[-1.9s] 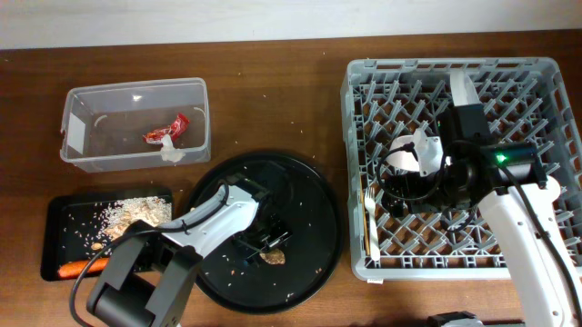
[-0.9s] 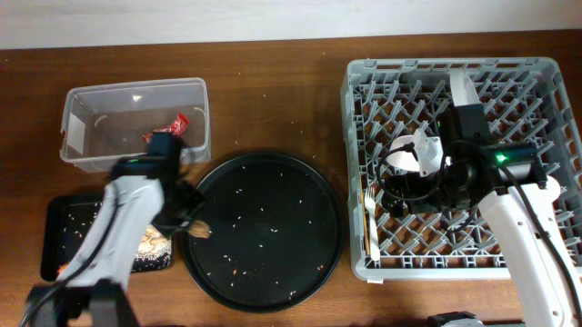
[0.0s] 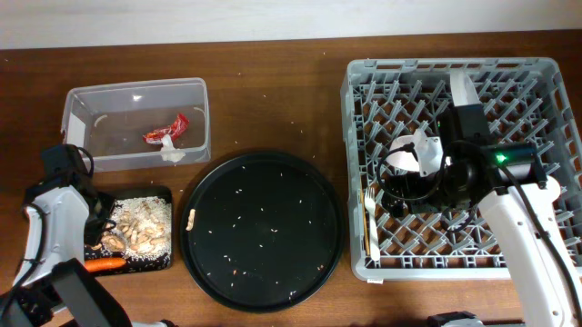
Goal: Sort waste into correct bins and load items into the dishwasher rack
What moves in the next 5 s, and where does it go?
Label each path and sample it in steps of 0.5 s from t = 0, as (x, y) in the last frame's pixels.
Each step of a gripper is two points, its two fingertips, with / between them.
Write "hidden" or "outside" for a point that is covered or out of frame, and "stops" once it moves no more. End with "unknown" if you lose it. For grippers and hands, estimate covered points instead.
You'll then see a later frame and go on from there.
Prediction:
small beige peanut shell: (191, 219) (191, 219) (191, 219) (192, 220) (195, 225) (198, 227) (200, 229) (202, 232) (205, 234) hidden hidden
robot's left gripper: (90, 239)/(99, 221) (106, 223)/(122, 197) (185, 200)/(221, 192) (182, 213)/(224, 210) (186, 220)/(219, 218) (191, 220)/(224, 219) (200, 225)/(224, 224) (208, 223)/(216, 222) (210, 227)/(210, 227) (155, 221)/(155, 221) (129, 234)/(150, 219)

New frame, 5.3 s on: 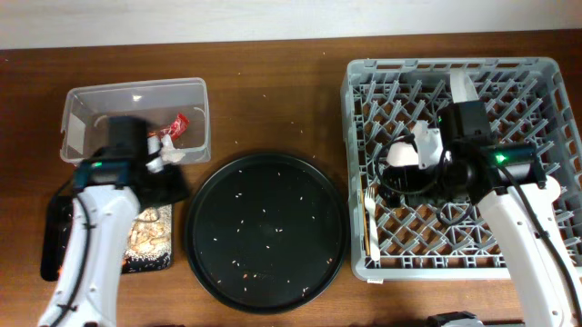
robot's left gripper: (153, 197)/(186, 187) (144, 179)/(196, 174) (122, 227)/(179, 219) (124, 243)/(180, 235) (124, 244)/(180, 235) (125, 249)/(180, 241) (125, 249)/(180, 241) (125, 250)/(180, 241) (125, 250)/(180, 241) (144, 214)/(195, 211) (152, 208)/(200, 207)
robot's right gripper: (380, 191)/(424, 187) (405, 156)/(455, 154) (434, 221)/(491, 218) (433, 230)/(490, 227) (435, 233)/(491, 231) (430, 188)/(483, 188) (417, 197)/(466, 196) stops

